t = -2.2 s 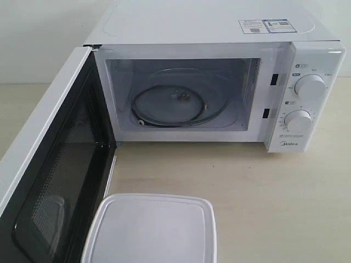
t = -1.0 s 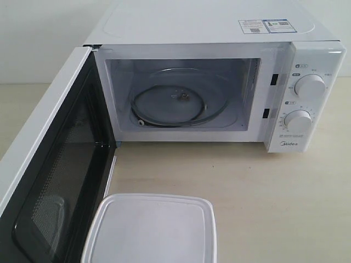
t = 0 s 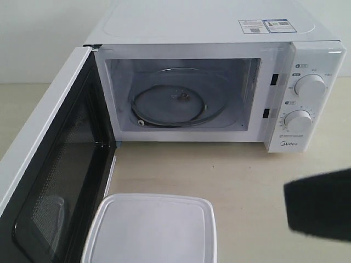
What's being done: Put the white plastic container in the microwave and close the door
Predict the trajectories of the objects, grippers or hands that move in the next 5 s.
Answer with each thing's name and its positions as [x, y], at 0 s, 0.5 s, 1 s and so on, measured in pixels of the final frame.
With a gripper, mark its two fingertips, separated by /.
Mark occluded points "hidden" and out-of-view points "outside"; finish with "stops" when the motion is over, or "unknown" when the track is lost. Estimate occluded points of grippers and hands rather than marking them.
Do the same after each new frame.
white plastic container: [150, 237] [150, 237] [150, 237] [150, 237] [150, 237] [150, 236] [150, 236] [154, 220] [158, 201] stops
robot's right gripper: [287, 198]/[287, 198] [231, 248]/[232, 248] outside outside outside outside outside [185, 258]/[190, 258] [197, 214]/[201, 214] [210, 179]/[215, 179] [204, 219]/[208, 216]

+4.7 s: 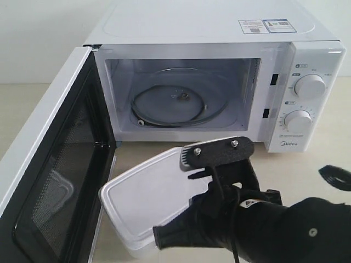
white plastic container: [158, 201] [158, 201] [158, 195] [156, 186] stops
robot's right gripper: [192, 204]/[197, 203] [212, 232]/[216, 229] [197, 199]/[200, 196] [200, 167]/[204, 164] [189, 153]/[194, 149] [159, 229]/[164, 226] [164, 243]/[169, 241] [178, 181]/[182, 182] [203, 209]/[206, 210] [194, 200]/[197, 202] [192, 186]/[213, 200]

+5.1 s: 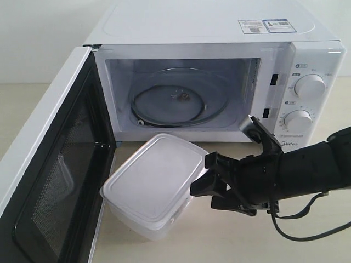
white plastic container: [156, 186] [156, 186] [156, 185] [152, 182] [154, 185] [167, 178] [163, 173] [161, 174] [158, 183] [158, 158] [168, 148]
robot's right gripper: [191, 189]/[212, 203] [180, 182]/[200, 197] [183, 182]/[204, 197] [175, 181]/[187, 189] [188, 180]/[194, 184] [198, 173]/[203, 175] [196, 168]/[201, 170] [201, 170]/[206, 172] [196, 184]/[201, 187] [189, 170]/[195, 173] [181, 167]/[184, 171]

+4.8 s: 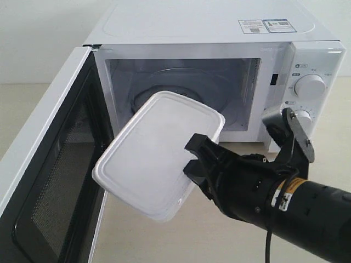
white plastic container: [159, 156] [178, 139] [184, 122] [182, 112] [179, 102] [176, 95] [174, 91] [175, 91] [176, 95] [177, 98] [177, 98]
robot's right gripper: [188, 166]/[192, 170] [192, 159]/[195, 164] [203, 132]/[205, 137] [192, 130]/[195, 135] [187, 117]/[190, 122] [189, 100]/[191, 104] [180, 98]/[182, 102] [180, 99]/[182, 104] [179, 91]/[186, 108] [172, 101]/[190, 110] [175, 130]/[175, 130]

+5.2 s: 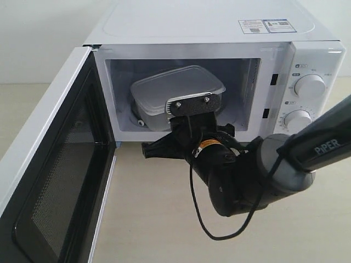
white plastic container: [177, 98] [174, 94] [172, 93] stops
robot's right gripper: [173, 123]/[173, 123] [166, 111]/[166, 111] [165, 111]/[165, 111] [180, 114]/[180, 114] [175, 208]/[175, 208] [206, 236]/[206, 236] outside outside outside [220, 231]/[220, 231] [332, 165]/[332, 165]

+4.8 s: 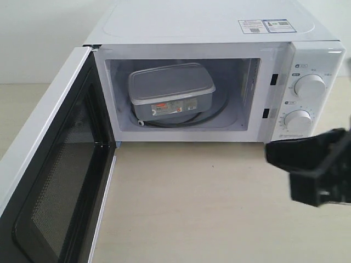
robot's right gripper: [272, 150]/[272, 150] outside outside outside outside outside outside stops

